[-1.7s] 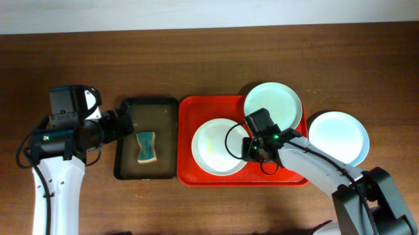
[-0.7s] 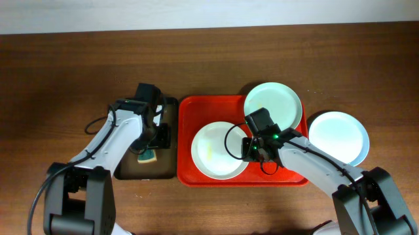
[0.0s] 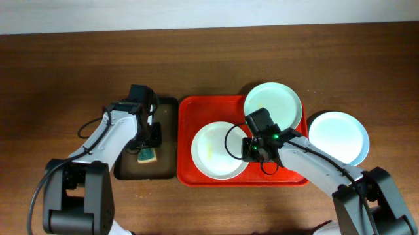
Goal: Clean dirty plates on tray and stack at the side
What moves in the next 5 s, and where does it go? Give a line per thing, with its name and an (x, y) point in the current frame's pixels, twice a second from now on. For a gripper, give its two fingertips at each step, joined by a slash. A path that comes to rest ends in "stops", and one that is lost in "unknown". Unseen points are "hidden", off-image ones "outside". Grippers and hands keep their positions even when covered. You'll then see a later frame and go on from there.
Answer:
green and yellow sponge: (147, 147) (146, 148) (146, 136) (148, 136) (150, 147) (149, 140) (153, 138) (155, 138) (160, 138) (184, 142) (200, 143)
robot's left gripper: (143, 145)/(155, 144) (142, 150)/(151, 148) (145, 127)/(145, 127) (148, 136)/(148, 136) (154, 151)/(154, 151) (149, 136)/(149, 136) (151, 140)/(151, 140) (156, 138)/(156, 138) (156, 136)/(156, 136) (184, 135)/(184, 135) (204, 147)/(204, 147)

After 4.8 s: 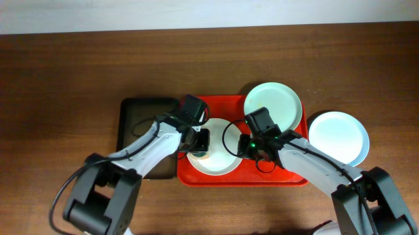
green and yellow sponge: (199, 144) (202, 141) (205, 138) (213, 143) (198, 144) (202, 140) (200, 137) (195, 134) (175, 131) (157, 149) (153, 151)
robot's left gripper: (201, 145)/(201, 145) (214, 141)/(214, 141) (207, 140)/(207, 140) (218, 145)/(218, 145) (200, 147)/(200, 147) (218, 145)/(218, 145) (202, 149)/(202, 149) (224, 154)/(224, 154) (157, 132)/(157, 132) (152, 152)/(153, 152) (154, 135)/(154, 135)

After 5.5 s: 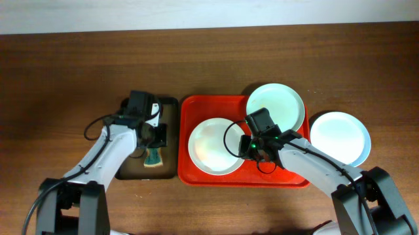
white plate: (217, 146) (217, 146) (221, 150) (222, 122) (203, 99) (167, 98) (151, 86) (147, 83) (148, 87) (150, 93) (168, 105)
robot's left gripper: (160, 139)/(160, 139) (73, 142)/(111, 125) (63, 149)/(101, 128) stops
robot's right gripper: (242, 151)/(248, 152) (243, 152)/(250, 154) (250, 153)/(250, 153) (259, 125)/(259, 125) (228, 99)/(228, 99) (196, 97)/(196, 97) (165, 77)/(165, 76) (161, 72)/(161, 72) (161, 72)/(161, 72) (166, 79)/(166, 79) (193, 95)/(193, 95)

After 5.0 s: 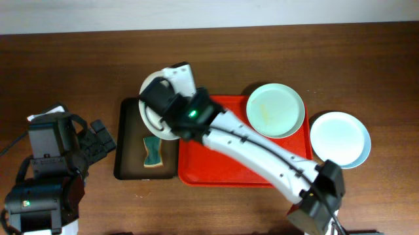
white plate: (168, 105) (246, 94) (328, 102) (342, 128) (341, 136) stops
pale green plate: (276, 110) (276, 110) (276, 110) (276, 110) (276, 110) (275, 110) (275, 110) (275, 110) (271, 111) (266, 112) (254, 122)
robot's right gripper: (193, 95)/(193, 95) (277, 91)/(278, 91) (363, 108)/(363, 108) (378, 141)/(378, 141) (355, 142)/(371, 153) (320, 104)/(322, 105) (308, 113)/(314, 113) (304, 112)/(305, 112) (298, 110)/(305, 111) (293, 105)/(302, 105) (277, 135)/(278, 135)

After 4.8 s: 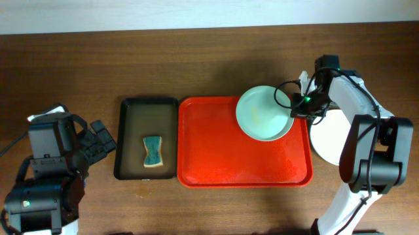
pale green plate: (265, 113) (237, 135) (221, 147) (221, 147) (221, 147) (221, 147) (220, 147) (219, 148) (219, 148) (221, 146) (228, 142)
robot's right gripper: (291, 117)/(291, 117) (252, 151)/(252, 151) (237, 138)/(261, 142) (246, 136)/(256, 137) (246, 143)/(251, 143) (305, 104)/(317, 105) (302, 117)/(306, 117) (296, 110)/(310, 114) (238, 140)/(250, 140) (243, 143)/(248, 143) (252, 141)/(261, 141)

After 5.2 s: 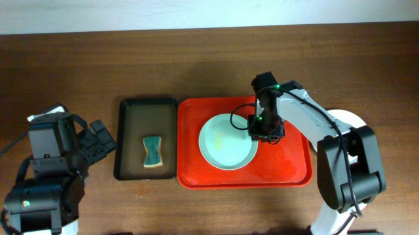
green and yellow sponge: (153, 151) (153, 151) (153, 151) (153, 151) (153, 151) (153, 151) (153, 151) (153, 151) (153, 150) (148, 141) (145, 138)
pale green plate: (228, 142) (222, 145) (215, 148) stops
robot's left gripper: (63, 149)/(101, 129) (63, 149)/(101, 129) (63, 149)/(101, 129) (63, 149)/(101, 129) (63, 149)/(101, 129) (90, 150)/(124, 133) (135, 153)/(158, 144) (147, 149)/(156, 148) (148, 152)/(157, 152) (150, 156)/(150, 156) (145, 137)/(145, 137)
robot's right gripper: (253, 140)/(261, 141) (255, 143)/(255, 143) (242, 149)/(242, 149) (238, 147)/(239, 147) (239, 147)/(239, 147) (239, 147)/(239, 147) (239, 147)/(239, 147) (239, 147)/(239, 147) (239, 147)/(239, 147) (236, 149)/(246, 149) (240, 148)/(241, 148)

